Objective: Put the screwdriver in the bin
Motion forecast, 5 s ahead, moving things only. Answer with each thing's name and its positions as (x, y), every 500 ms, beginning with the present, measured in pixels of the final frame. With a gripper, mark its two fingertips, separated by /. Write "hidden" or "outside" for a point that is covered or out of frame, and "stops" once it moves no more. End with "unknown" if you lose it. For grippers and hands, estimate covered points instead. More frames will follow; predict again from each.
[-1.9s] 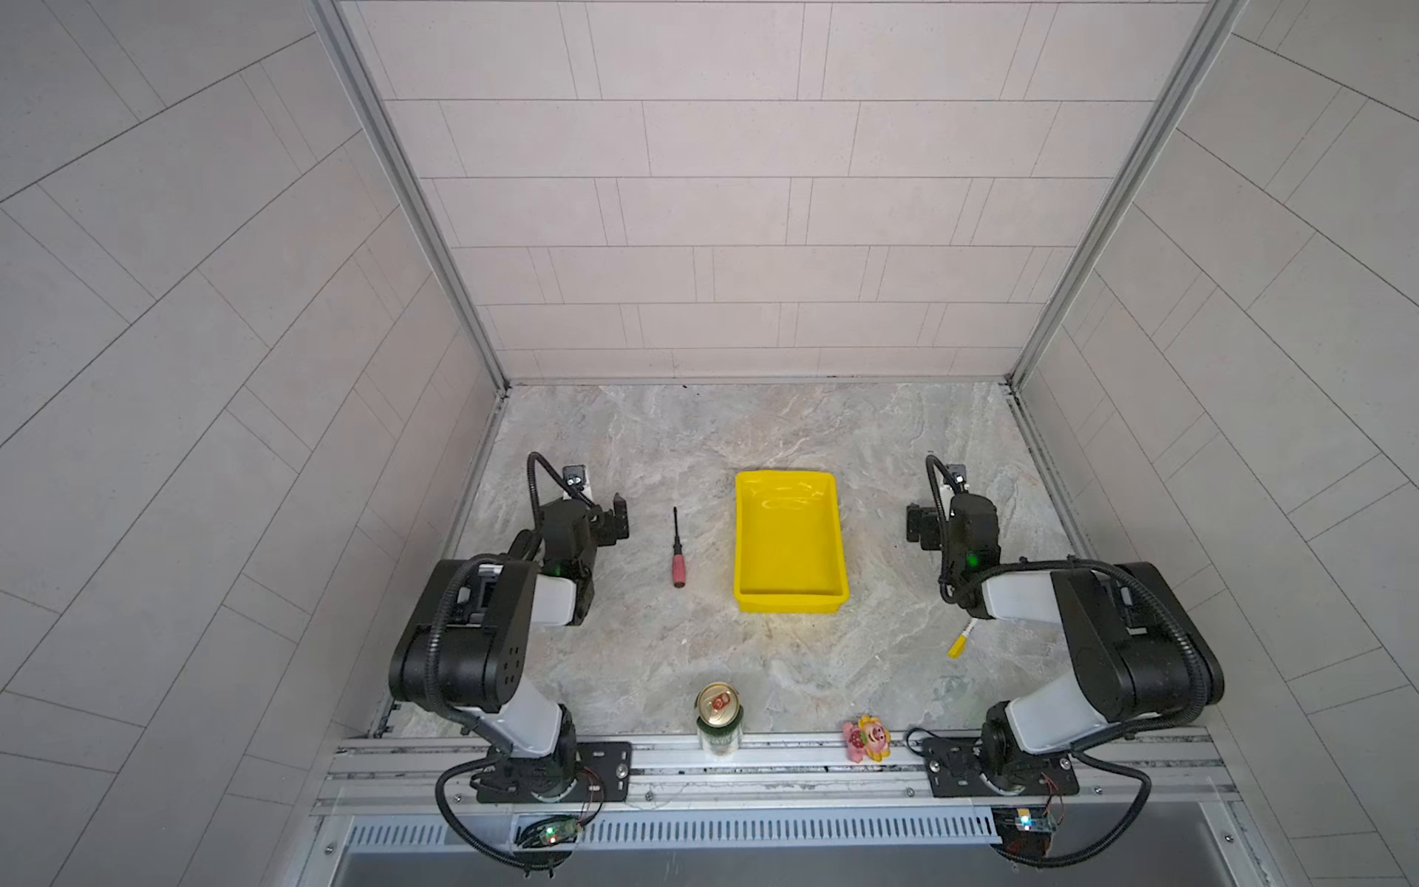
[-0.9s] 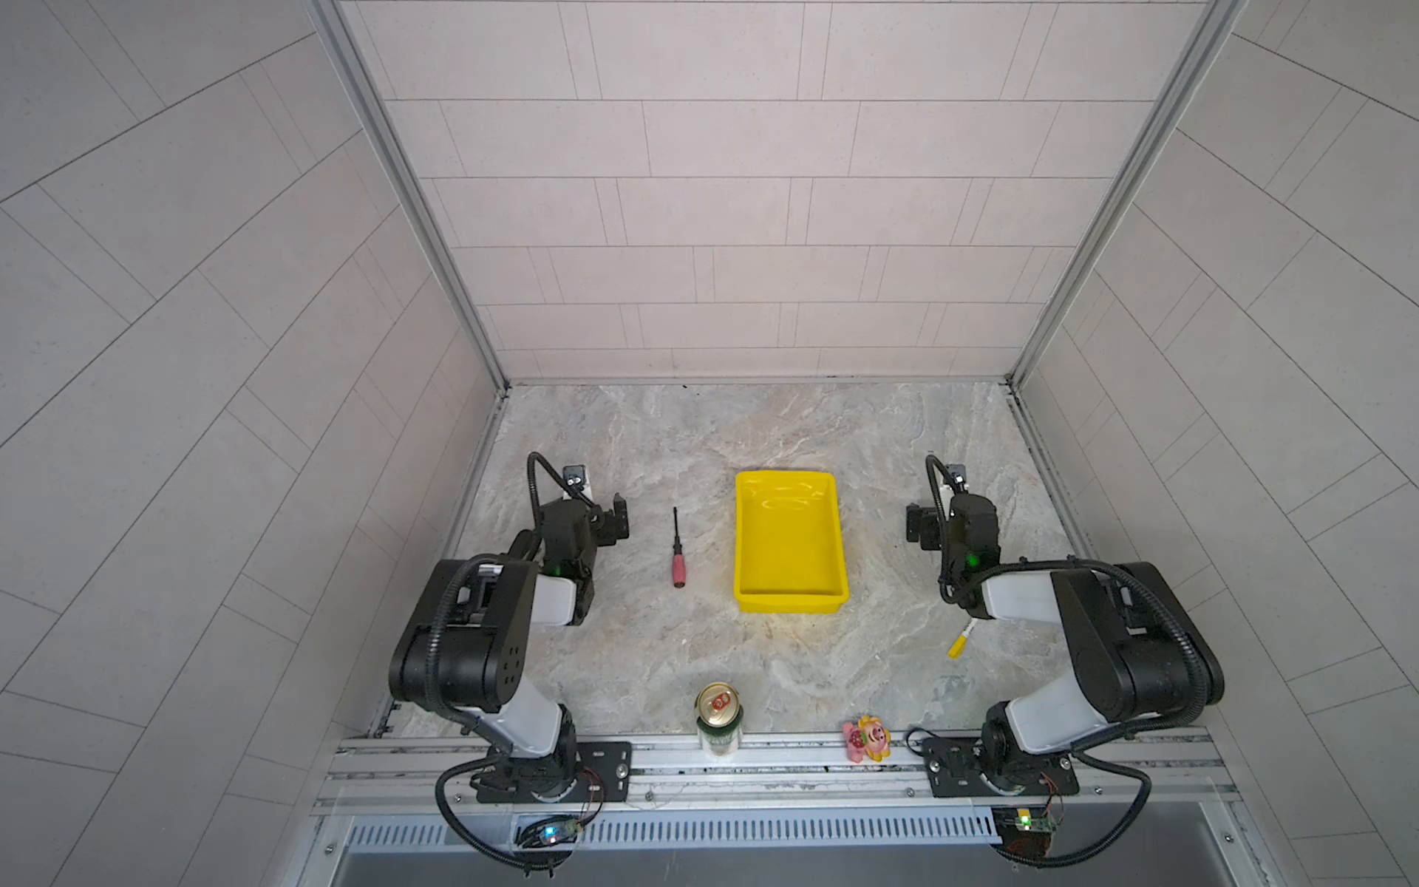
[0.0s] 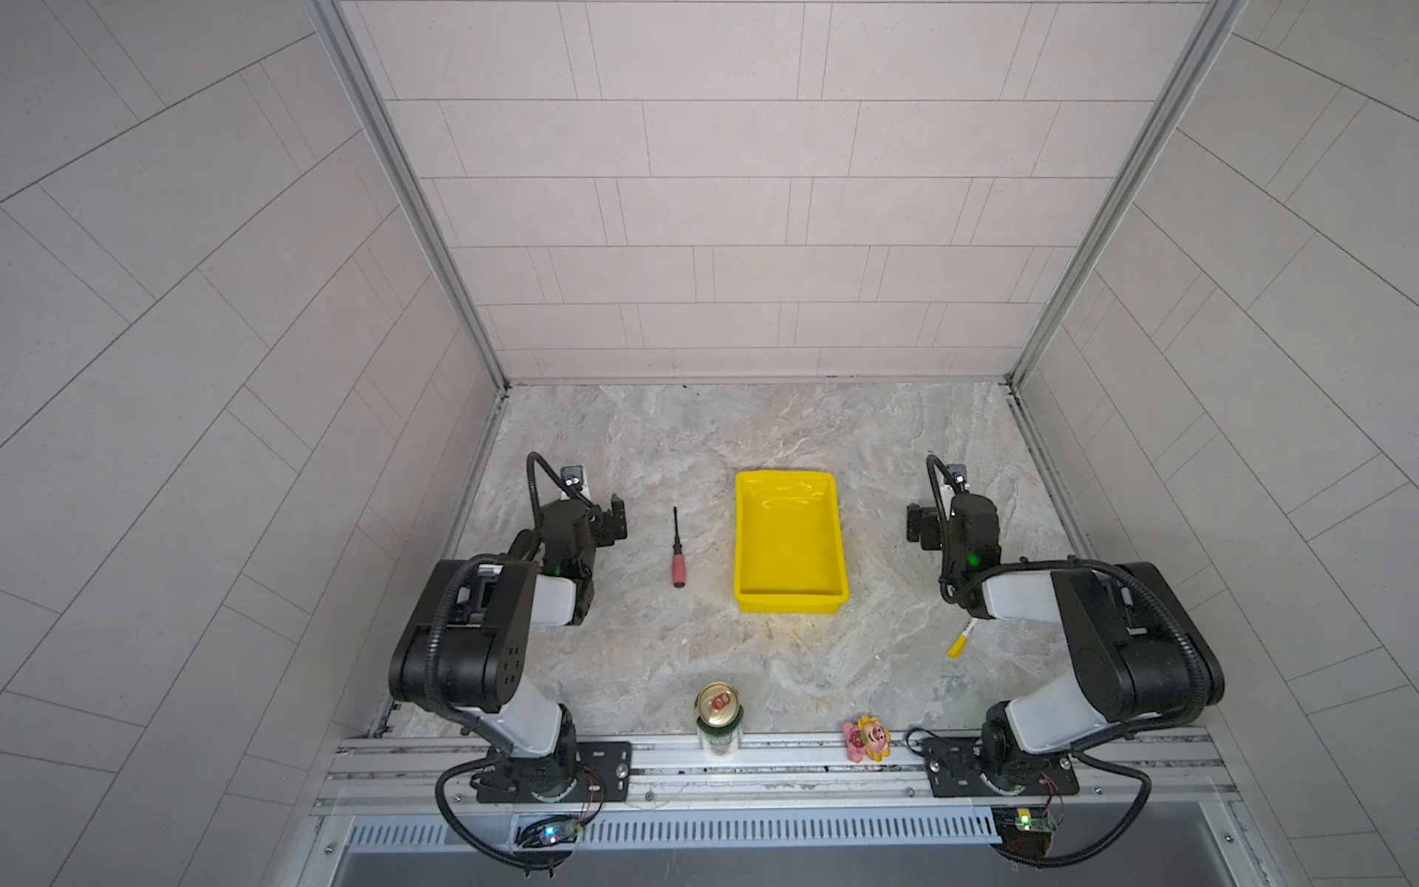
left gripper: (616, 497)/(561, 497) (589, 432)/(530, 443) (650, 484)/(602, 480) (689, 519)/(643, 514) (696, 538)/(653, 533) (694, 551)/(656, 547) (690, 558)/(663, 554) (685, 561)/(669, 559) (687, 561)/(671, 559) (685, 549)/(669, 547) (703, 513)/(687, 509)
right gripper: (911, 508)/(964, 506) (926, 473)/(985, 474) (956, 499)/(1020, 505) (945, 542)/(1008, 545) stops

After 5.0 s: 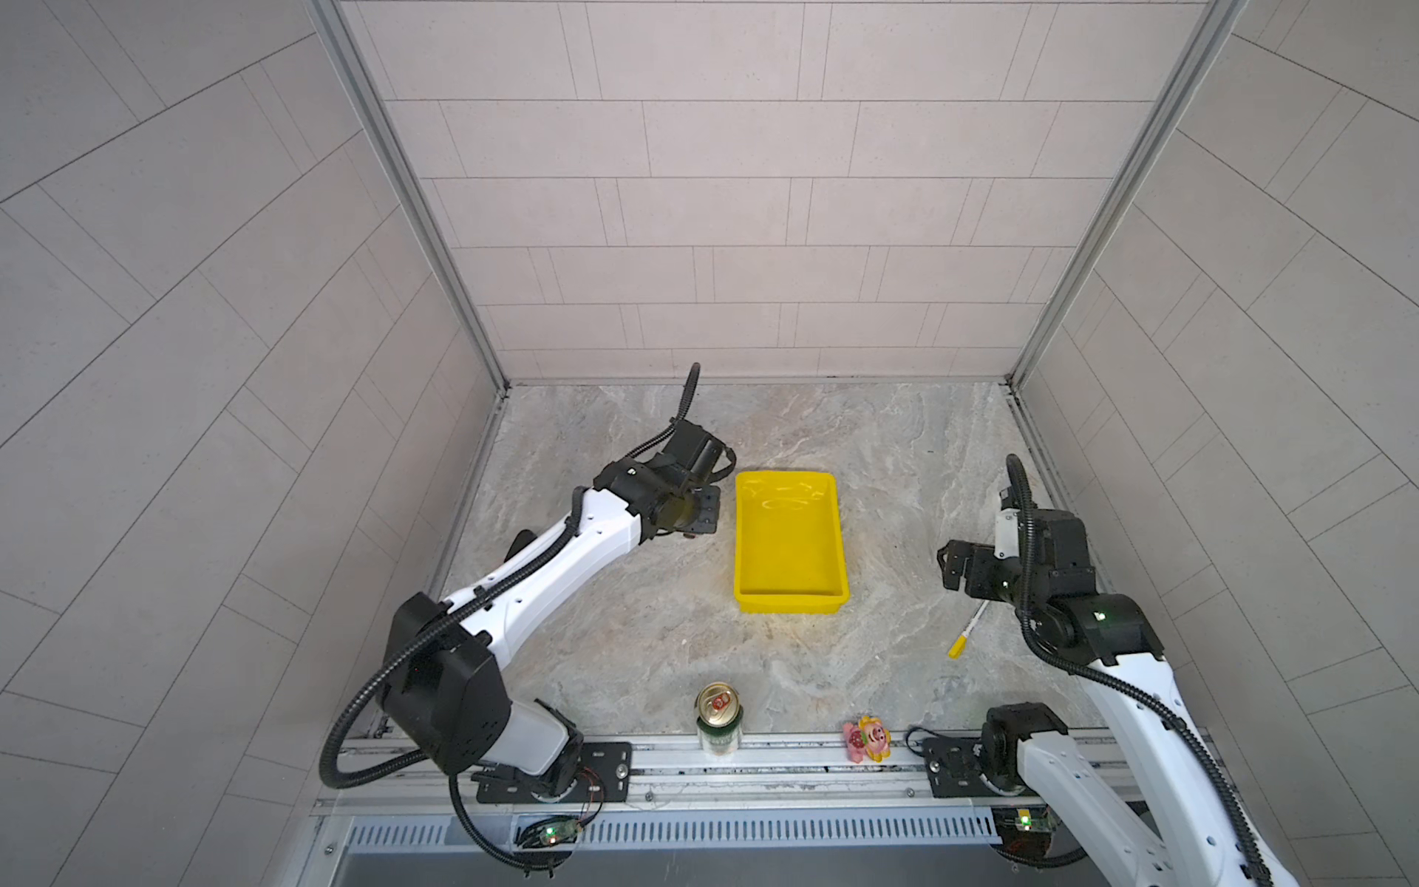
red-handled screwdriver: hidden (763, 534) (787, 557) stops
left gripper: (705, 510)/(689, 506) (769, 543)/(754, 537) (794, 563)/(778, 557) (798, 563)/(780, 555) (816, 544)/(780, 529) (774, 474)/(727, 455) (753, 471)/(701, 451) (706, 489)/(650, 481) (653, 494)/(598, 494) (621, 500)/(565, 502) (610, 497)/(554, 502)
right gripper: (942, 548)/(1002, 550) (942, 548)/(1002, 550) (942, 548)/(1002, 550) (942, 548)/(1002, 550) (942, 548)/(1002, 550) (942, 548)/(1002, 550) (949, 549)/(1010, 552) (949, 536)/(1011, 540) (938, 508)/(997, 512) (929, 501)/(984, 503) (919, 502)/(973, 502)

